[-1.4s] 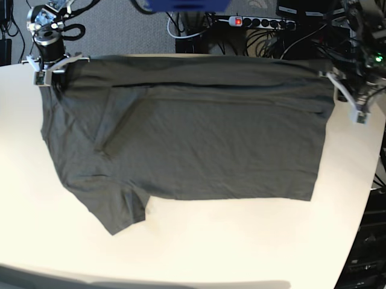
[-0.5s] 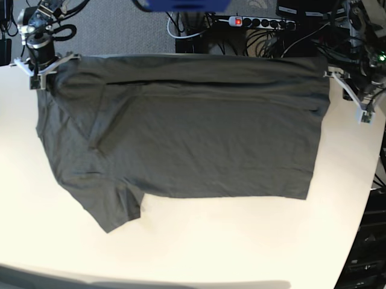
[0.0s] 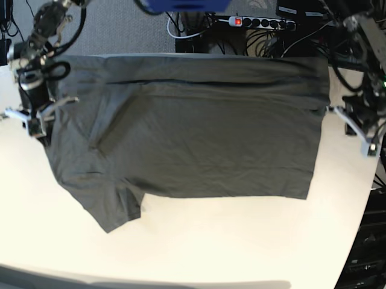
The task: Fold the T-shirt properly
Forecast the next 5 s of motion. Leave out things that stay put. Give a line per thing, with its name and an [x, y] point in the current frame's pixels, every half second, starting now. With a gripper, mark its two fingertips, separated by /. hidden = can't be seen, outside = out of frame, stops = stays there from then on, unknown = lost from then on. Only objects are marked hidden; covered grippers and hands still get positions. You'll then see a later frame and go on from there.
robot's left gripper: [350, 133]/[348, 132] [355, 169]/[354, 169] [338, 204]/[327, 203] [332, 204]/[322, 204] [322, 206]/[310, 206] [323, 203]/[303, 203] [320, 204]/[301, 204] [321, 203]/[301, 204] [317, 195]/[297, 196] [310, 197]/[290, 198] [305, 198]/[285, 199]
robot's right gripper: [47, 145]/[45, 145] [63, 181]/[62, 181] [66, 185]/[64, 186] [67, 174]/[66, 174] [68, 169]/[67, 169] [69, 163]/[68, 164] [69, 159]/[68, 160] stops

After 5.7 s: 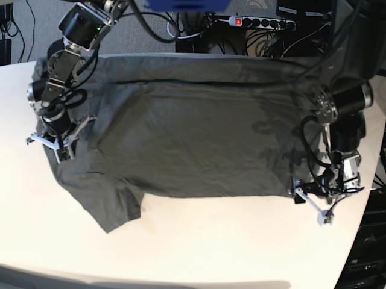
robot's left gripper: [315, 193]/[295, 195] [313, 193]/[293, 194] [308, 195]/[288, 195] [304, 195]/[287, 195] [296, 195]/[285, 195] [293, 195]/[288, 195] [298, 190]/[294, 191] [298, 189]/[294, 190] [309, 180]/[305, 180] stops
robot's right gripper: [71, 156]/[69, 157] [70, 156]/[69, 157] [70, 156]/[69, 156] [70, 156]/[69, 156] [71, 156]/[70, 156] [71, 156]/[70, 156] [71, 156]/[70, 157] [71, 156]/[70, 156] [76, 158]/[75, 159] [91, 185]/[90, 185] [92, 201]/[91, 202]

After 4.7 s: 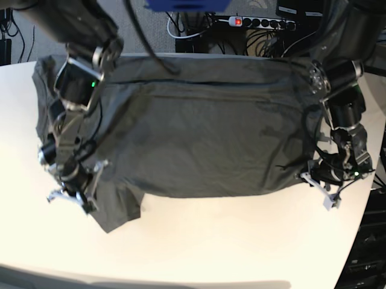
robot's right gripper: [92, 200]/[91, 200] [85, 213]/[84, 214] [91, 222]/[90, 222] [85, 221]/[84, 222] [86, 213]/[85, 214] [78, 216]/[77, 216] [82, 209]/[81, 209] [78, 202]/[69, 204] [76, 202]/[66, 204] [82, 198]/[65, 202] [88, 195]/[72, 200]

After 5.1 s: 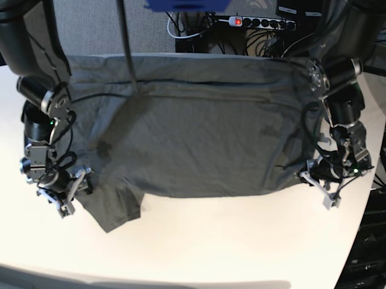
robot's left gripper: [307, 178]/[303, 178] [307, 178]/[303, 178] [307, 178]/[303, 178] [307, 178]/[303, 178] [305, 179]/[301, 179] [305, 179]/[301, 179] [309, 177]/[305, 178] [320, 180]/[316, 180] [317, 186]/[313, 186] [325, 181]/[307, 183] [320, 193]/[303, 197]
robot's right gripper: [89, 194]/[73, 199] [89, 192]/[72, 197] [88, 188]/[71, 191] [90, 185]/[73, 188] [88, 183]/[78, 184] [79, 176]/[76, 177] [75, 163]/[72, 165] [77, 163]/[74, 164] [80, 161]/[77, 162] stops

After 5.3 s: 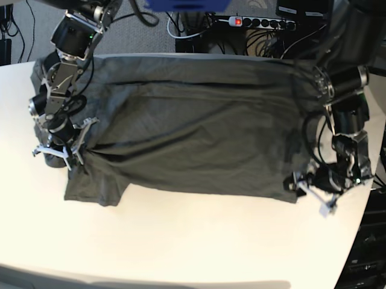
robot's left gripper: [304, 187]/[287, 190] [309, 188]/[291, 193] [307, 191]/[289, 194] [299, 190]/[281, 194] [290, 191]/[275, 195] [285, 188]/[283, 188] [298, 173]/[296, 173] [298, 172]/[296, 172] [302, 172]/[300, 172] stops
robot's right gripper: [78, 160]/[75, 161] [79, 156]/[76, 158] [78, 157]/[75, 158] [79, 157]/[76, 158] [79, 157]/[76, 158] [79, 157]/[76, 159] [70, 155]/[67, 157] [75, 165]/[72, 167] [83, 166]/[81, 168] [73, 172]/[72, 174] [74, 169]/[73, 170]

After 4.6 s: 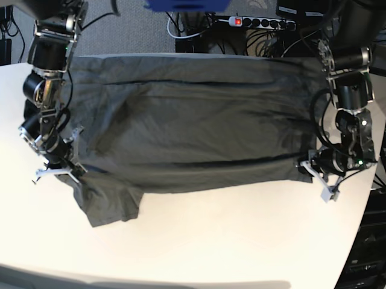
robot's right gripper: [73, 173]/[72, 174] [74, 167]/[73, 168] [72, 168]/[71, 169] [70, 180]/[70, 180] [87, 163]/[73, 178] [89, 164]/[71, 184] [82, 173]/[62, 191] [84, 172]/[63, 190] [92, 172]/[71, 188] [92, 172]/[71, 188] [75, 187]/[72, 188]

